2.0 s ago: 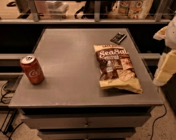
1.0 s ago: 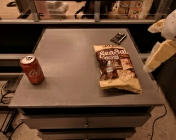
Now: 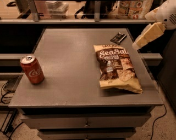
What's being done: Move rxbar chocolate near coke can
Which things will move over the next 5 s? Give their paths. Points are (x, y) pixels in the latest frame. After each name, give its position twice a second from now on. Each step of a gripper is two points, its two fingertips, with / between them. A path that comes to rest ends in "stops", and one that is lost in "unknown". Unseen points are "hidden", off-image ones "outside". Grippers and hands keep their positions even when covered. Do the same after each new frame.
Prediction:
robot gripper: (134, 47)/(145, 17) (127, 45)/(140, 18) (119, 42)/(134, 19) (112, 39)/(127, 18) (108, 37)/(124, 20) (107, 37)/(124, 22) (107, 36)/(123, 23) (105, 38)/(124, 27) (105, 39)/(123, 28) (105, 39)/(123, 29) (105, 39)/(123, 30)

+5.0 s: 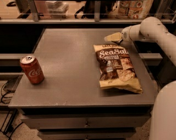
black rxbar chocolate bar: (119, 38) (118, 38) (117, 39) (116, 39) (113, 35) (109, 30) (105, 24) (98, 24) (95, 25) (86, 30) (78, 35)
robot gripper: (105, 39)/(123, 30) (106, 40)/(120, 32) (107, 40)/(117, 34) (108, 39)/(113, 34) (106, 35)/(109, 31) (103, 30)/(105, 25) (99, 24)/(102, 20) (93, 25)/(95, 20) (90, 26)/(92, 21) (82, 33)/(83, 26) (76, 39)/(76, 31)

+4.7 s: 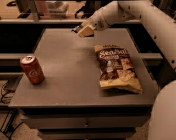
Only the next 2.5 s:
black rxbar chocolate bar: (83, 31) (76, 37) (69, 42) (68, 43) (51, 62) (48, 67)
red coke can: (32, 70) (32, 70) (32, 70) (32, 70) (32, 70) (28, 73)
robot gripper: (79, 35)/(80, 28) (74, 40)/(74, 33) (68, 46)/(68, 38) (67, 47)/(67, 39) (52, 65)/(50, 56) (48, 70)/(46, 61)

